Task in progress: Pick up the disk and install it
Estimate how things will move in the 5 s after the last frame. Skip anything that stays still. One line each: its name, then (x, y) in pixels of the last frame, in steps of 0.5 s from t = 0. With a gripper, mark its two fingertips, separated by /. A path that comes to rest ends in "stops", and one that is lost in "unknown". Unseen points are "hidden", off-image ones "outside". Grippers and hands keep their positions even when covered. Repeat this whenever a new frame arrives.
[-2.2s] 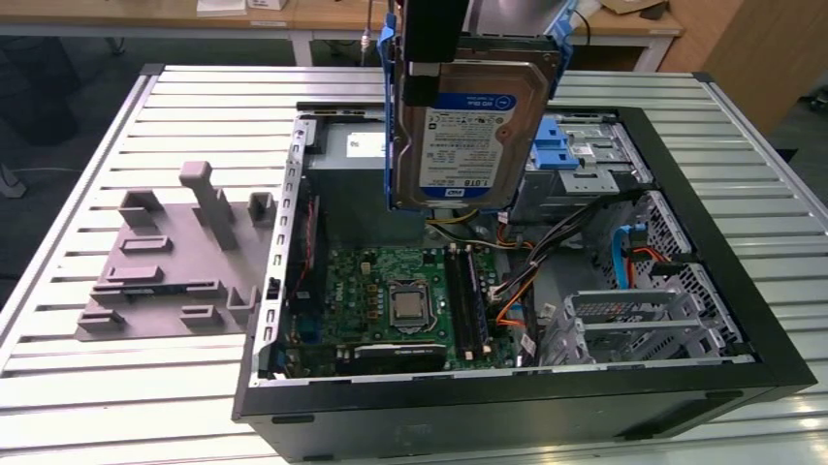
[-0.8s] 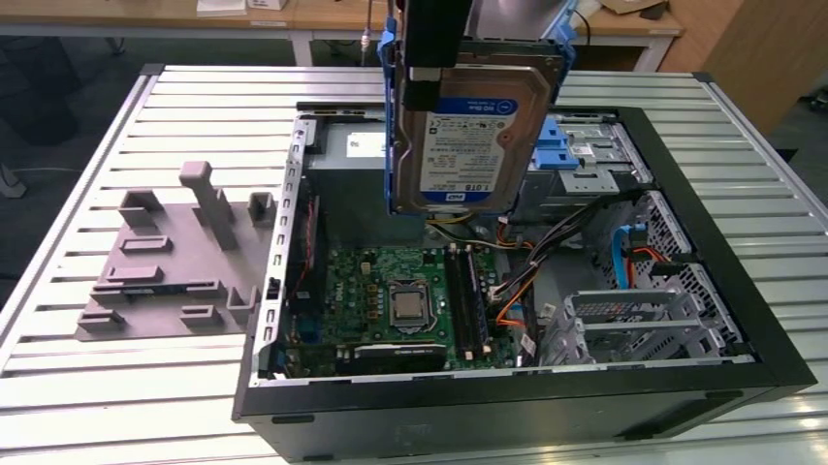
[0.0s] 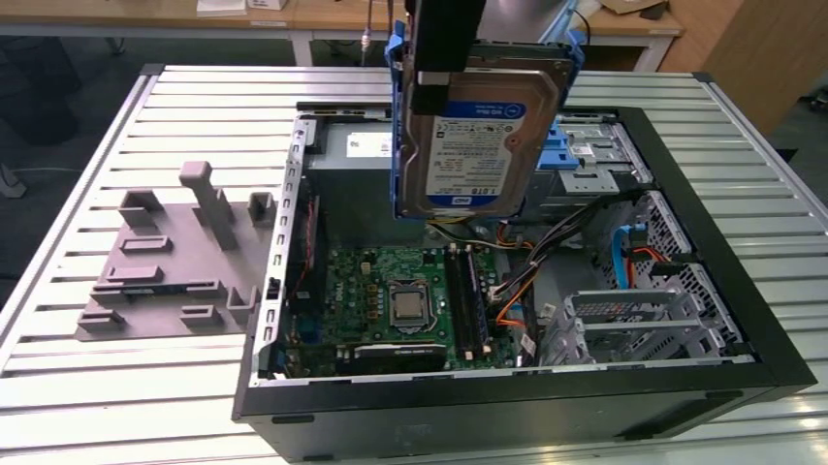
hard disk in blue caddy: (475, 136) (487, 137) (492, 145) (497, 157) (508, 164) (528, 169) (545, 173) (556, 183) (569, 193) (591, 197) (607, 203)
black robot gripper: (430, 114)/(430, 98) (442, 115)/(441, 99) (447, 124)/(446, 108) (451, 136)/(449, 120) (462, 146)/(461, 129) (482, 151)/(480, 134) (500, 158)/(497, 140) (510, 169)/(508, 150) (523, 181)/(520, 161) (549, 185)/(545, 166) (567, 193)/(562, 173)

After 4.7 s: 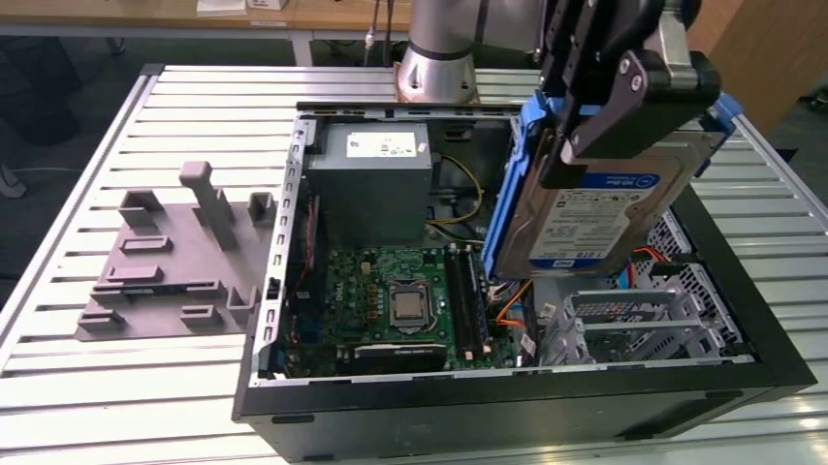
hard disk in blue caddy: (600, 199) (611, 206) (622, 214) (631, 220) (634, 220) (638, 220) (641, 221) (644, 221) (648, 221) stops
black robot gripper: (559, 187)/(555, 168) (572, 196)/(567, 177) (585, 205)/(580, 185) (596, 212)/(591, 193) (599, 212)/(594, 193) (603, 213)/(597, 193) (606, 213)/(601, 194) (610, 213)/(605, 194) (615, 213)/(609, 194) stops

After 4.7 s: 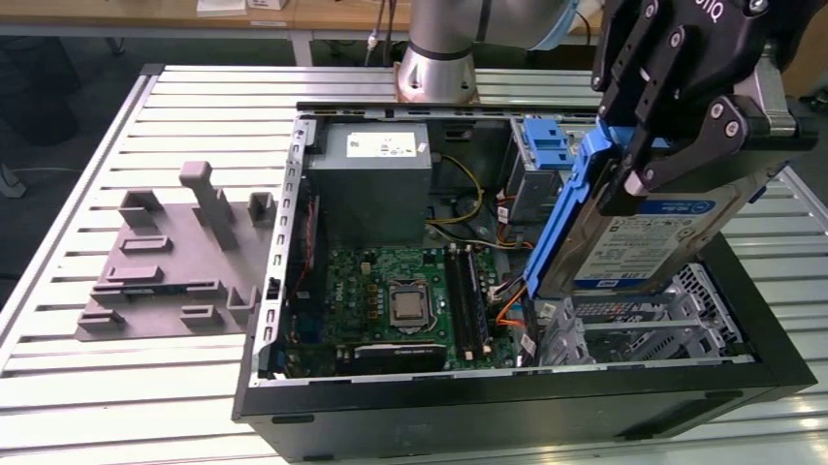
hard disk in blue caddy: (649, 222) (652, 223) (655, 223) (659, 225) (663, 226) (668, 228) (671, 229) (673, 231) (675, 232) (678, 234) (681, 236)
black robot gripper: (616, 213)/(611, 194) (618, 214)/(613, 195) (622, 214)/(616, 195) (626, 216)/(621, 196) (631, 217)/(626, 198) (637, 219)/(631, 200) (641, 221)/(634, 201) (643, 223)/(636, 203) (645, 224)/(639, 205) (648, 227)/(641, 208) (651, 230)/(645, 210)

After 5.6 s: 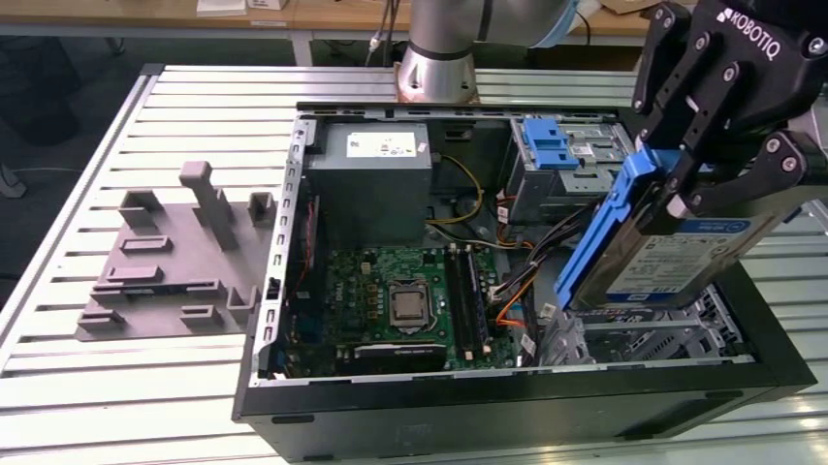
hard disk in blue caddy: (686, 238) (690, 240) (690, 241) (689, 243) (694, 245) (696, 245) (695, 247) stops
black robot gripper: (656, 232)/(649, 213) (661, 235)/(655, 216) (661, 236)/(655, 217) (661, 238)/(654, 219) (665, 240)/(659, 221) (668, 240)/(662, 221) (669, 240)/(662, 221) (670, 240)/(664, 221) (675, 240)/(667, 221) (677, 243)/(670, 224) (677, 247)/(669, 227)

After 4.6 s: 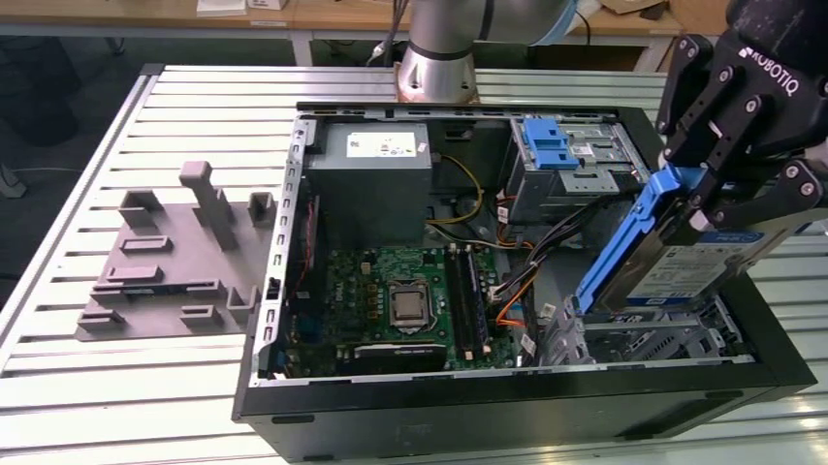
hard disk in blue caddy: (700, 249) (698, 253) (696, 256) (693, 258) (690, 262) (680, 272) (658, 295) (636, 317) (622, 331) stops
black robot gripper: (678, 244)/(670, 225) (676, 247)/(669, 228) (674, 250)/(667, 231) (671, 253)/(664, 234) (668, 256)/(660, 236) (666, 259)/(656, 235) (664, 264)/(651, 227) (662, 268)/(646, 220) (659, 268)/(642, 222) (652, 261)/(640, 239) (646, 261)/(636, 252)

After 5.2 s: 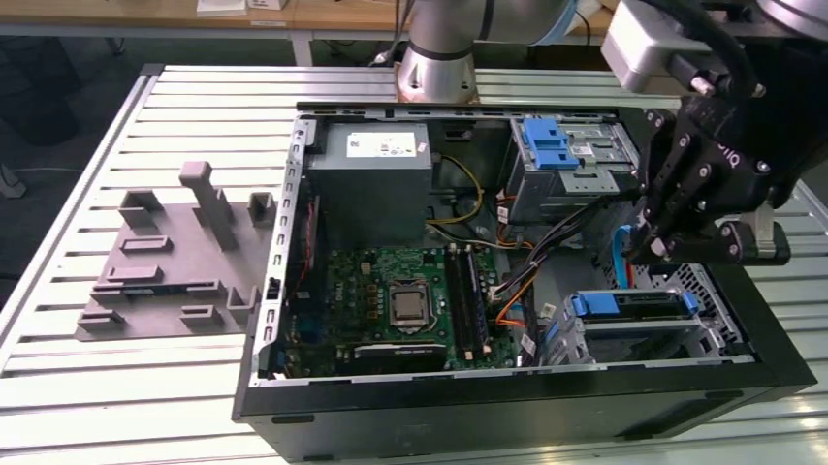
black robot gripper: (643, 264)/(634, 256) (637, 270)/(629, 262) (633, 276)/(625, 267) (631, 279)/(623, 270) (628, 281)/(621, 272) (626, 283)/(619, 274) (624, 285)/(617, 276) (625, 285)/(618, 276) (629, 285)/(623, 276) (646, 284)/(639, 275) (662, 282)/(655, 273)

